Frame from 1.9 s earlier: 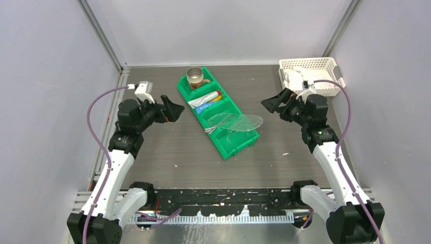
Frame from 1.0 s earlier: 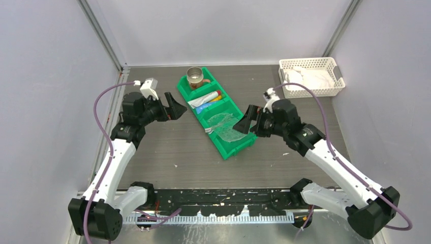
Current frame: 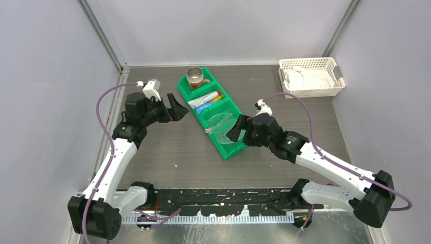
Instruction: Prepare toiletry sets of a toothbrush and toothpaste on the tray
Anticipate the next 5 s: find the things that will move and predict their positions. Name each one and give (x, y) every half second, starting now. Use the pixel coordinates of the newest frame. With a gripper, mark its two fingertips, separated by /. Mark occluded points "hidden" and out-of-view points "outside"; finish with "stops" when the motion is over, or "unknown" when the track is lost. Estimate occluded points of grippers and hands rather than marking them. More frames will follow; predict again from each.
green compartment bin with toiletries: (218, 113) (218, 113) (214, 105) (213, 105) (213, 105) (213, 105) (213, 105) (213, 105) (213, 105) (215, 103) (220, 103)
clear oval tray: (227, 128) (221, 129) (228, 120) (214, 131) (201, 150) (198, 157) stops
clear square holder: (236, 138) (236, 138) (239, 122) (239, 121) (239, 121) (239, 121) (239, 121) (239, 121) (240, 120) (244, 116) (253, 111)
metal cup: (195, 75) (195, 75) (184, 74) (184, 73) (184, 73) (184, 73) (184, 73) (184, 73) (184, 73) (184, 73) (183, 87)
pink mug: (197, 81) (197, 81) (186, 79) (186, 79) (186, 79) (186, 79) (186, 79) (186, 79) (186, 79) (185, 79) (185, 92)
robot's right gripper: (227, 134)/(243, 138) (225, 135)/(227, 136) (235, 131)/(236, 131) (224, 142)/(225, 142) (215, 161)/(216, 161) (213, 160)/(223, 160) (222, 148)/(234, 148) (239, 141)/(250, 143) (240, 140)/(250, 142) (247, 127)/(257, 130) (266, 120)/(269, 121)

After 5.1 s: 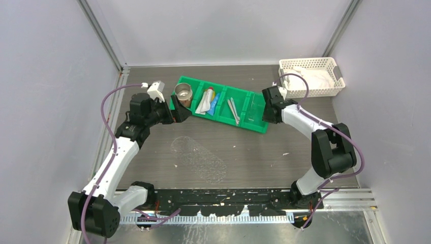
robot's right gripper: (266, 120)/(269, 121) (268, 114)/(271, 115) (271, 105)/(281, 108) (224, 157)/(235, 155) (199, 179)/(208, 176) (192, 185)/(200, 181) (194, 178)/(203, 175) (208, 167)/(217, 165) (219, 148)/(229, 146) (247, 99)/(255, 100) (255, 97)/(262, 98)

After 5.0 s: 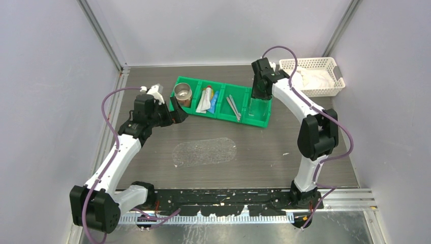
clear square holder: (259, 104) (259, 104) (260, 102) (263, 99) (262, 96) (238, 121) (217, 135) (205, 145) (206, 149) stops
robot's right gripper: (255, 98)/(262, 99) (250, 92)/(257, 93) (252, 96)/(256, 97) (253, 100)/(254, 100) (269, 73)/(270, 73) (234, 115)/(235, 116) (209, 126)/(209, 127) (204, 143)/(204, 143) (204, 143)/(204, 144) (209, 144)/(213, 150) (220, 134)/(225, 139)

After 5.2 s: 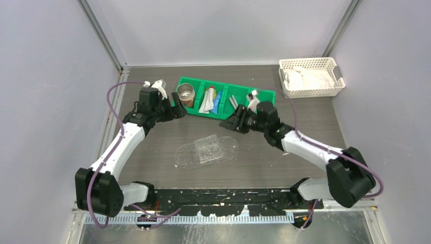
metal cup: (186, 92) (186, 92) (186, 92) (186, 92) (185, 92) (185, 93) (187, 94) (188, 95) (186, 103) (183, 115) (184, 118)
pink mug: (187, 97) (187, 97) (187, 97) (187, 97) (186, 97) (186, 97) (188, 98) (189, 100) (186, 108) (184, 121) (184, 124)
robot's left gripper: (171, 115)/(187, 111) (170, 117)/(178, 114) (165, 123)/(177, 119) (164, 125)/(177, 121) (164, 126)/(177, 122) (164, 126)/(177, 123) (165, 126)/(178, 123) (165, 126)/(178, 123) (166, 127)/(178, 123) (165, 129)/(174, 126) (164, 125)/(175, 122)
robot's right gripper: (220, 124)/(226, 126) (213, 85)/(221, 85) (204, 86)/(211, 85) (188, 88)/(194, 86) (188, 91)/(194, 89) (190, 91)/(192, 91) (194, 91)/(194, 91) (195, 87)/(196, 87) (190, 103)/(190, 103) (189, 110)/(190, 110) (190, 114)/(191, 114)

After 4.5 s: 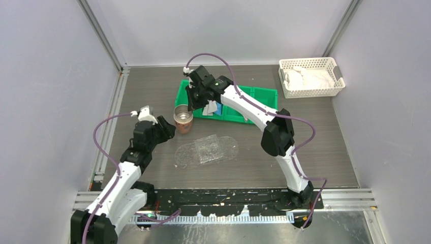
metal cup: (183, 115) (184, 118) (184, 120) (184, 119) (184, 116) (202, 118) (225, 122) (235, 127) (235, 134) (233, 137) (231, 140)
robot's left gripper: (166, 129)/(174, 126) (164, 125)/(174, 121) (166, 125)/(176, 122) (168, 126)/(177, 123) (169, 127)/(177, 123) (168, 128)/(177, 124) (170, 121)/(179, 117) (174, 125)/(179, 123) (177, 123)/(179, 122) (173, 123)/(178, 121) (176, 127)/(181, 125)
robot's right gripper: (189, 110)/(190, 110) (190, 114)/(191, 113) (190, 116)/(190, 116) (190, 115)/(191, 115) (189, 111)/(190, 111) (185, 99)/(185, 99) (232, 105)/(232, 105) (248, 124)/(248, 124) (243, 130)/(244, 130) (240, 132)/(240, 132) (237, 135)/(239, 135)

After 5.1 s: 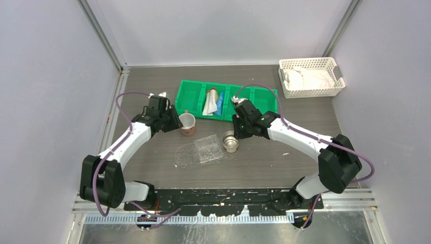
pink mug: (187, 123) (191, 127) (189, 130) (182, 142) (182, 147) (184, 148) stops
robot's left gripper: (177, 127)/(182, 125) (180, 125)/(181, 125) (177, 126)/(178, 126) (172, 140)/(173, 140) (169, 148)/(170, 147) (174, 147)/(175, 147) (172, 150)/(175, 149) (174, 151)/(177, 150) stops
robot's right gripper: (235, 136)/(238, 135) (232, 136)/(242, 134) (236, 134)/(246, 132) (238, 132)/(248, 130) (232, 138)/(241, 135) (217, 141)/(225, 137) (209, 147)/(216, 142) (203, 144)/(210, 139) (204, 143)/(210, 139) (204, 144)/(212, 141) (207, 142)/(216, 139)

